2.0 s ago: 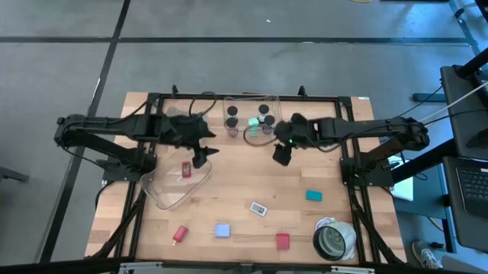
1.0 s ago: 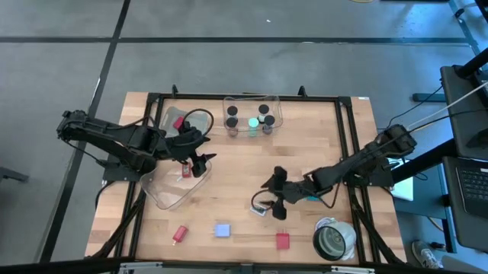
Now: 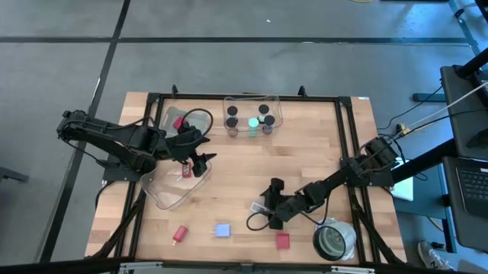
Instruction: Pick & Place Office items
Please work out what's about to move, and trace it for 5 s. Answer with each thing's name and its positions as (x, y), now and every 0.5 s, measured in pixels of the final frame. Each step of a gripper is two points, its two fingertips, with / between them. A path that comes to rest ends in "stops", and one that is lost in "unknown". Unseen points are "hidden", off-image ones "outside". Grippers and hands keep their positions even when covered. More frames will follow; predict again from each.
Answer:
white eraser: (258, 209) (258, 209) (258, 209) (258, 208) (258, 204) (257, 175) (257, 159) (256, 157) (256, 157) (256, 161) (233, 168)
robot's left gripper: (210, 141)/(216, 154) (210, 140)/(216, 154) (210, 140)/(216, 154) (210, 140)/(216, 154) (209, 141)/(216, 153) (232, 156)/(236, 169) (245, 149)/(252, 160) (250, 151)/(255, 161) (252, 157)/(253, 160) (252, 158)/(253, 161) (230, 166)/(232, 168)
robot's right gripper: (259, 212)/(260, 196) (257, 215)/(259, 199) (257, 218)/(259, 202) (259, 215)/(259, 203) (260, 209)/(261, 201) (256, 171)/(259, 163) (258, 161)/(261, 153) (256, 160)/(259, 152) (256, 160)/(259, 151) (257, 179)/(260, 162) (292, 202)/(296, 188)

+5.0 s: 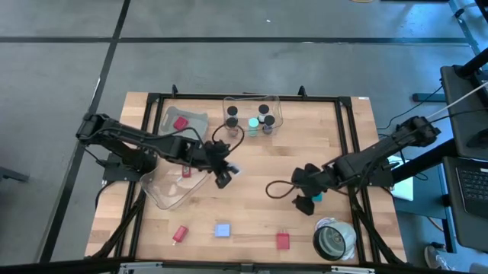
white eraser: (233, 168) hidden hidden hidden hidden hidden hidden (172, 181) hidden (172, 181) (172, 181)
teal eraser: (313, 196) hidden hidden hidden hidden hidden hidden hidden (267, 170) (267, 163) (264, 157)
robot's left gripper: (230, 166)/(232, 168) (188, 169)/(190, 172) (171, 175)/(174, 177) (168, 179)/(170, 181) (169, 175)/(174, 180) (176, 172)/(182, 178) (200, 158)/(206, 165) (211, 158)/(217, 165) (223, 162)/(228, 171) (240, 154)/(246, 162) (257, 152)/(260, 160)
robot's right gripper: (292, 202)/(296, 188) (307, 203)/(311, 189) (312, 201)/(316, 187) (313, 198)/(318, 184) (312, 200)/(315, 186) (315, 202)/(317, 187) (311, 200)/(311, 189) (306, 197)/(307, 190) (267, 181)/(269, 172) (264, 163)/(266, 155) (262, 159)/(264, 152)

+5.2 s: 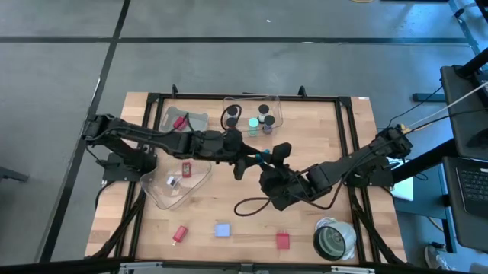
teal eraser: (262, 156) (261, 154) (262, 154) (260, 149) (244, 152) (204, 168) hidden hidden hidden hidden hidden
robot's left gripper: (259, 153)/(262, 160) (258, 155)/(260, 160) (258, 156)/(259, 158) (257, 157)/(258, 159) (250, 156)/(251, 158) (204, 170)/(206, 172) (181, 172)/(183, 174) (181, 175)/(183, 178) (182, 177)/(184, 180) (181, 176)/(186, 182) (201, 178)/(205, 186)
robot's right gripper: (259, 160)/(261, 152) (258, 159)/(260, 151) (258, 161)/(259, 152) (255, 172)/(258, 156) (275, 185)/(278, 169) (281, 187)/(284, 171) stops

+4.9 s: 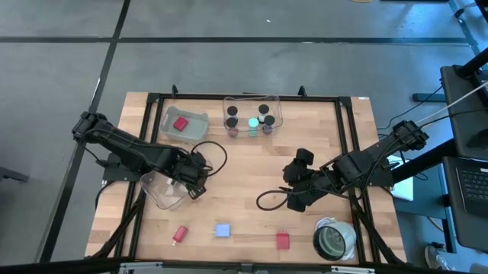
white eraser: (172, 181) hidden (172, 181) (172, 181) (172, 181) (172, 181) hidden hidden (172, 181) (174, 180) (189, 177)
teal eraser: hidden (184, 183) (184, 183) (184, 183) (184, 183) (184, 183) (184, 183) hidden (184, 183) (188, 182) (205, 172)
light blue charger: (222, 230) (222, 230) (222, 230) (223, 228) (225, 226) (228, 222) (233, 214) (228, 179) hidden hidden hidden
clear plastic container: (176, 177) (176, 177) (176, 177) (176, 177) (176, 177) (176, 177) (176, 177) (176, 177) (176, 177) (181, 175) (195, 173)
robot's left gripper: (193, 175)/(197, 182) (226, 211)/(225, 223) (229, 221)/(226, 237) (225, 219)/(221, 235) (224, 212)/(221, 228) (226, 212)/(222, 225) (230, 211)/(227, 223) (226, 174)/(229, 187) (196, 133)/(204, 141) (177, 125)/(186, 132) (181, 126)/(190, 132)

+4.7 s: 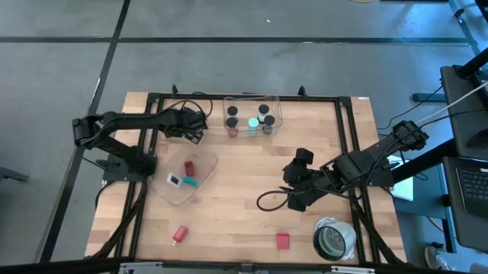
white eraser: (175, 180) (199, 176) (204, 176) stops
teal eraser: (190, 181) (214, 167) (217, 162) stops
clear plastic container: (185, 174) (202, 173) (209, 175) stops
red eraser: (189, 168) (198, 162) stops
robot's left gripper: (179, 126)/(188, 132) (182, 127)/(190, 133) (182, 125)/(191, 131) (176, 125)/(186, 129) (173, 126)/(182, 129) (173, 126)/(185, 130) (180, 117)/(192, 123) (198, 162)/(206, 170) (198, 212)/(203, 223) (184, 229)/(192, 238) (177, 227)/(187, 235)
robot's right gripper: (280, 187)/(284, 170) (280, 187)/(284, 170) (280, 187)/(284, 170) (280, 187)/(283, 170) (280, 187)/(284, 171) (280, 187)/(284, 171) (280, 187)/(284, 171) (280, 187)/(284, 171) (280, 186)/(283, 170) (277, 178)/(280, 161) (275, 177)/(279, 161)

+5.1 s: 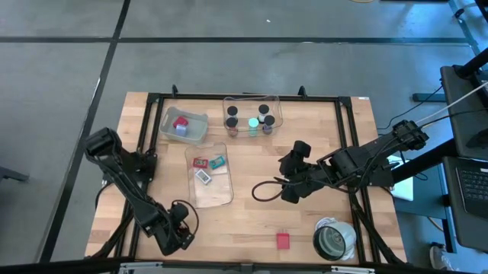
red charger: hidden hidden hidden (204, 188) (210, 154) hidden hidden hidden hidden hidden hidden
robot's left gripper: (177, 228)/(186, 236) (176, 230)/(184, 236) (184, 232)/(189, 235) (205, 187)/(209, 192) (211, 135)/(216, 139) (194, 114)/(199, 117) (182, 121)/(187, 124) (181, 124)/(186, 125) (180, 122)/(186, 124) (181, 121)/(189, 124) (196, 119)/(204, 122)
robot's right gripper: (275, 177)/(279, 161) (275, 177)/(279, 161) (275, 177)/(279, 161) (275, 177)/(279, 161) (275, 177)/(279, 161) (275, 177)/(279, 161) (275, 177)/(279, 161) (275, 177)/(279, 161) (275, 177)/(279, 161) (275, 177)/(279, 161) (278, 189)/(281, 174)

